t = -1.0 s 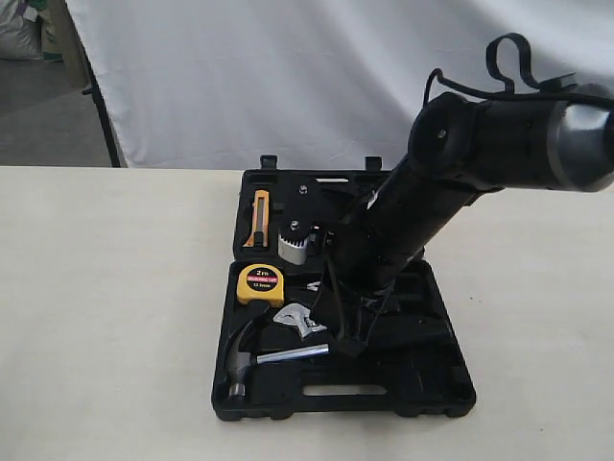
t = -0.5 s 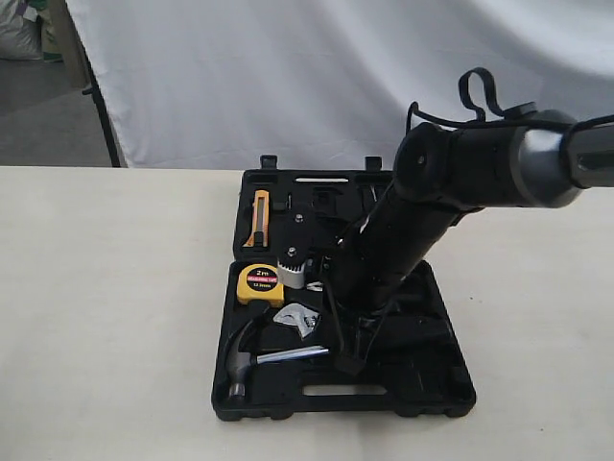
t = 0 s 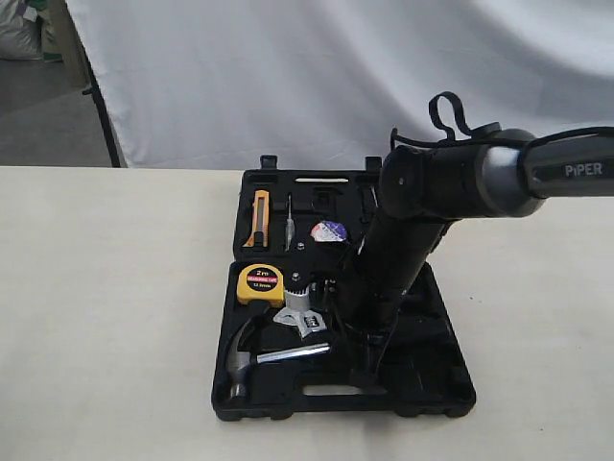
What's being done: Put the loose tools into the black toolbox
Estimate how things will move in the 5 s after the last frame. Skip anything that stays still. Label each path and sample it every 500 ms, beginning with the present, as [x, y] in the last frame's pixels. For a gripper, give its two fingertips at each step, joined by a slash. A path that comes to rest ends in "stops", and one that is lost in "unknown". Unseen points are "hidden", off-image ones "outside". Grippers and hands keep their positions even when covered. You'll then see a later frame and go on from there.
robot's right gripper: [342, 371]/[342, 368] [341, 341]/[341, 337] [343, 356]/[343, 353] [330, 355]/[330, 352] [311, 353]/[311, 350] [291, 363]/[291, 359] [292, 360]/[292, 357] [317, 325]/[318, 321] [394, 281]/[396, 277] [449, 312]/[452, 309] [453, 336]/[457, 333]

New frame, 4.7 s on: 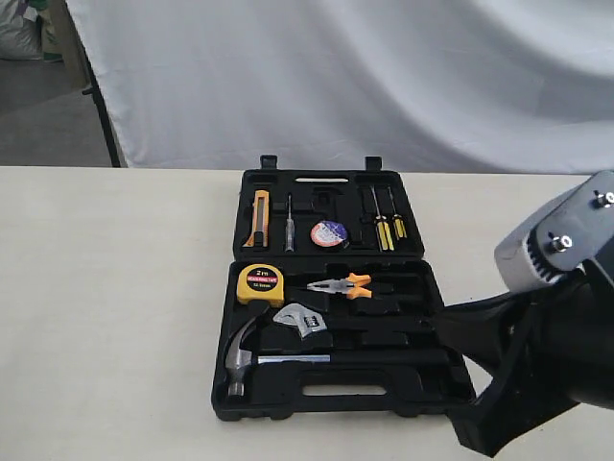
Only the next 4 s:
robot's right gripper: [447, 318]/[450, 315] [488, 358]/[492, 355] [596, 383]/[600, 380] [598, 395]/[601, 392] outside outside stops

